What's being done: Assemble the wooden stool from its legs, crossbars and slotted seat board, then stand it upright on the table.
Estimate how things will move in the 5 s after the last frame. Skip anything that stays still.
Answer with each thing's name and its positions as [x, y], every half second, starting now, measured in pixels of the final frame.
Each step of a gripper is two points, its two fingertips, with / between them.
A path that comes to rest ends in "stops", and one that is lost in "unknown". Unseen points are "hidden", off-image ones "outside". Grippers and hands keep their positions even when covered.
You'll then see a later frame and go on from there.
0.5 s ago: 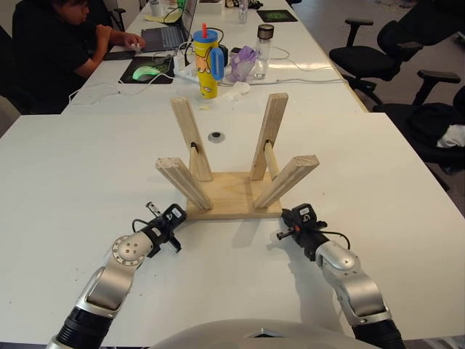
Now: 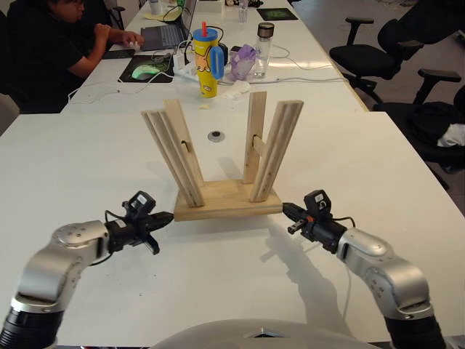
wooden stool: [225, 166] [223, 172] [222, 179] [222, 179] [220, 154] [150, 112] [105, 99] [107, 105] [108, 109] [104, 108] [100, 106]
left gripper: [173, 214]/[174, 217] [165, 213]/[168, 222] [157, 212]/[161, 228] [173, 210]/[178, 226] [176, 173]/[182, 182] [103, 113]/[107, 111] [78, 106]/[85, 105] [116, 135]/[129, 141] [138, 159]/[157, 171] [114, 145]/[135, 159] [131, 125]/[155, 138]
right gripper: [282, 208]/[283, 203] [288, 214]/[291, 205] [294, 220]/[299, 207] [285, 222]/[292, 206] [293, 219]/[302, 207] [295, 212]/[306, 203] [289, 208]/[300, 200] [285, 208]/[296, 200] [280, 208]/[291, 200] [271, 207]/[283, 198] [263, 184]/[277, 178]

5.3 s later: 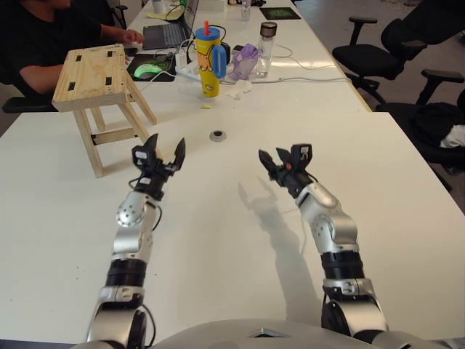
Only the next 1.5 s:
left gripper: [158, 133]/[184, 137] [169, 111]/[195, 111] [177, 105]/[203, 105] [174, 102]/[202, 103]
right gripper: [259, 150]/[276, 148] [278, 115]/[301, 116] [260, 119]/[282, 117] [256, 121]/[278, 119]

